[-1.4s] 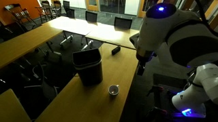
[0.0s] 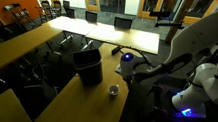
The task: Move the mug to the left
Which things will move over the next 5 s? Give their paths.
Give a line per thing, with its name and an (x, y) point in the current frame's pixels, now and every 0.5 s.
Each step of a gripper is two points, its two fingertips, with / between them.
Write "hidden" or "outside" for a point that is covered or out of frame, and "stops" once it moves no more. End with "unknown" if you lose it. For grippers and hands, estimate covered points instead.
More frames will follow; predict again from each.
white mug: (114, 90) (114, 90) (114, 90) (114, 90) (114, 90) (114, 90) (114, 90) (114, 90) (113, 92) (112, 97) hidden
gripper: (126, 80)/(129, 89) (126, 81)/(129, 90) (124, 83)/(128, 91) (122, 86)/(126, 93) (119, 88)/(123, 94) (118, 89)/(122, 96) (118, 92)/(121, 96) (118, 93)/(119, 94) (118, 94)/(118, 95) (116, 101)/(116, 101) (110, 99)/(111, 100)

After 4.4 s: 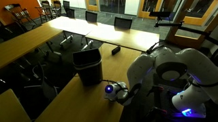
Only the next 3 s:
white mug: (112, 97) hidden hidden hidden hidden hidden (108, 106)
gripper: (116, 99)/(117, 100) (111, 100)/(112, 101) (110, 100)/(111, 101) (110, 104)/(111, 105) (111, 108)/(112, 109) (110, 107)/(116, 111) (109, 101)/(118, 107)

